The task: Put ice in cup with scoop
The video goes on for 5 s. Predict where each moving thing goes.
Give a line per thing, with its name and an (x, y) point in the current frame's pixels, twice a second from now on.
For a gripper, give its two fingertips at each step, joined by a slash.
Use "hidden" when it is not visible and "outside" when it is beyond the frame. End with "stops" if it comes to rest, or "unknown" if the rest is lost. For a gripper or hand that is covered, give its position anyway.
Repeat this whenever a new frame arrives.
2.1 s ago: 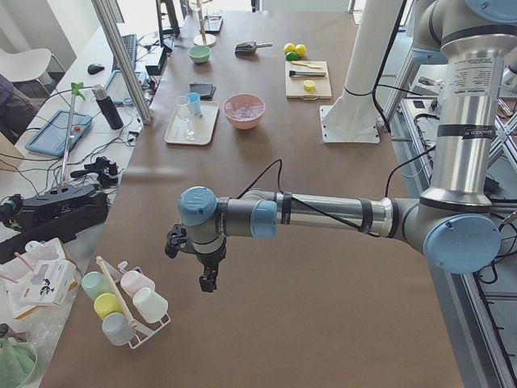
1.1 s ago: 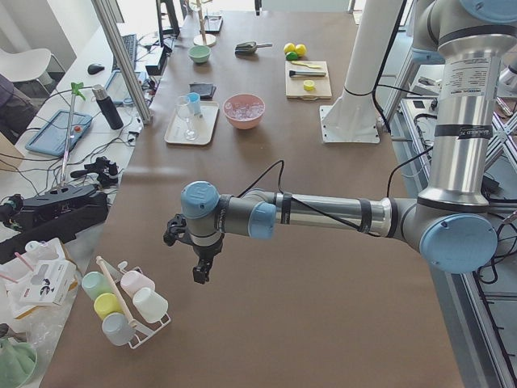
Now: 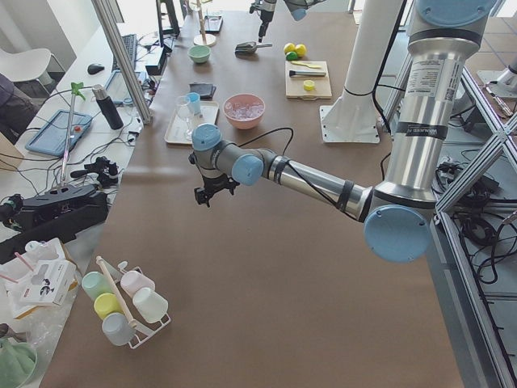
metal scoop: (249, 48) (249, 48) (249, 48) (249, 48) (248, 45) (240, 39) (238, 40) (239, 43) (240, 47) (242, 55) (243, 63)
robot's left gripper: (209, 207)/(230, 196) (209, 177)/(232, 174) (224, 150)/(245, 151) (224, 144)/(244, 144) (225, 136)/(244, 135) (227, 133)/(246, 132) (230, 133)/(248, 132) stops
robot's right gripper: (261, 49)/(265, 43) (266, 53)/(269, 47) (268, 57)/(270, 50) (269, 57)/(270, 55) (270, 54)/(270, 52) (264, 46)/(263, 45) (259, 44)/(257, 42) (259, 38)/(257, 36) (253, 38)/(250, 36) (250, 43)/(246, 42) (249, 43)/(245, 42)

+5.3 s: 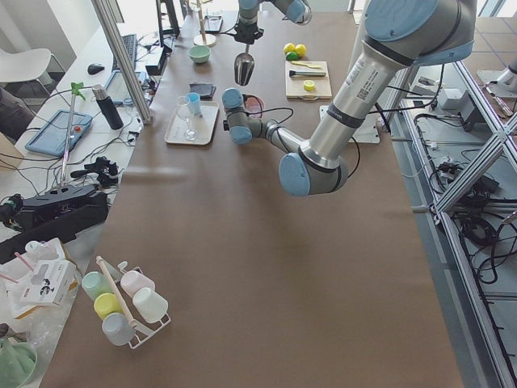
metal scoop: (244, 67) (243, 71) (243, 77) (244, 84) (245, 91) (246, 96) (245, 95) (245, 93) (243, 91) (242, 89) (229, 83)
robot's right gripper: (253, 46)/(249, 45) (252, 49)/(248, 49) (250, 55)/(246, 54) (252, 67)/(248, 66) (254, 76)/(250, 75) (253, 79)/(249, 79) (255, 82)/(251, 81) (252, 83)/(248, 82) (251, 85)/(247, 84) (254, 83)/(250, 82) (257, 87)/(253, 85)

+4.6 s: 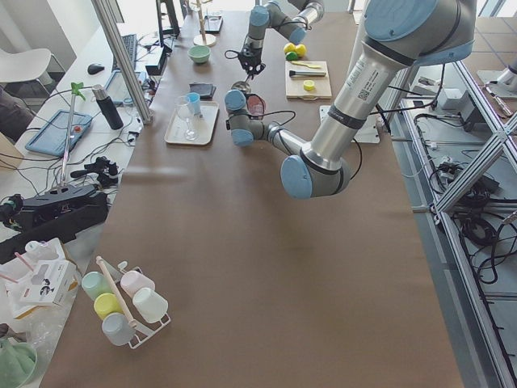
metal scoop: (242, 89) (226, 81) (210, 73) (196, 66) (197, 68) (198, 69) (200, 70) (203, 69) (216, 41) (237, 51) (242, 55)
robot's left gripper: (235, 131)/(253, 129) (235, 131)/(253, 129) (235, 131)/(253, 129) (235, 132)/(253, 130) (238, 137)/(257, 134) (237, 136)/(256, 134) (222, 145)/(241, 140) (210, 174)/(226, 161) (198, 223)/(209, 203) (202, 265)/(209, 240) (206, 281)/(214, 255)
robot's right gripper: (254, 84)/(250, 82) (257, 86)/(253, 85) (244, 71)/(241, 70) (220, 66)/(217, 64) (217, 65)/(215, 64) (220, 62)/(217, 60) (221, 59)/(218, 58) (229, 52)/(227, 50) (245, 34)/(243, 32) (244, 31)/(246, 24) (250, 26)/(252, 18)

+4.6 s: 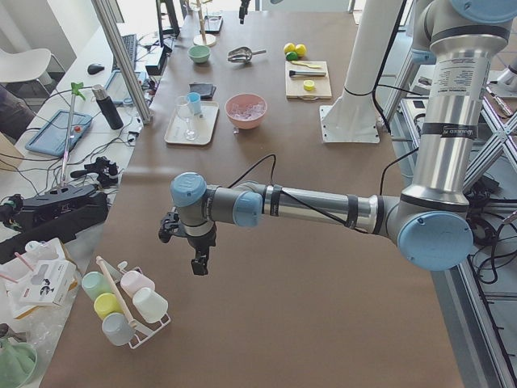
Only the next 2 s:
robot's left gripper: (204, 271)/(211, 245) (206, 282)/(214, 256) stops
robot's right gripper: (244, 31)/(247, 23) (251, 24)/(254, 17) (254, 22)/(257, 15) stops

